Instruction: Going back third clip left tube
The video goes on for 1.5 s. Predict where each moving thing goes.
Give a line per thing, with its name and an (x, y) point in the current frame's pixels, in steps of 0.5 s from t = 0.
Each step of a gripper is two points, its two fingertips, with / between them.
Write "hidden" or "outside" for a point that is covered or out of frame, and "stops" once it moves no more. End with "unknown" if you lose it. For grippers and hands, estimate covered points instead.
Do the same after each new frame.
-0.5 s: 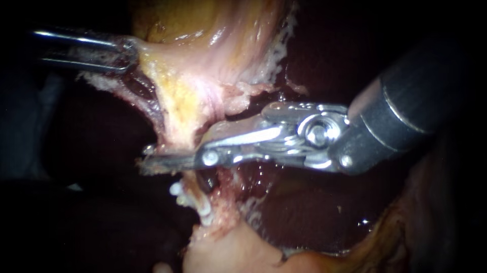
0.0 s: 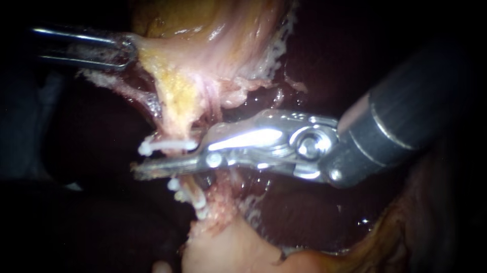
white surgical clip: (167, 146) (168, 141) (171, 137) (187, 138)
gallbladder with tubes: (202, 56) (202, 56) (204, 55) (215, 55)
left gripper: (135, 44)/(132, 59) (135, 44)/(132, 60) (139, 46)/(137, 62) (160, 54)/(157, 70)
right gripper: (135, 166)/(137, 175) (214, 145)/(212, 179) (279, 127)/(275, 182) (293, 127)/(291, 181)

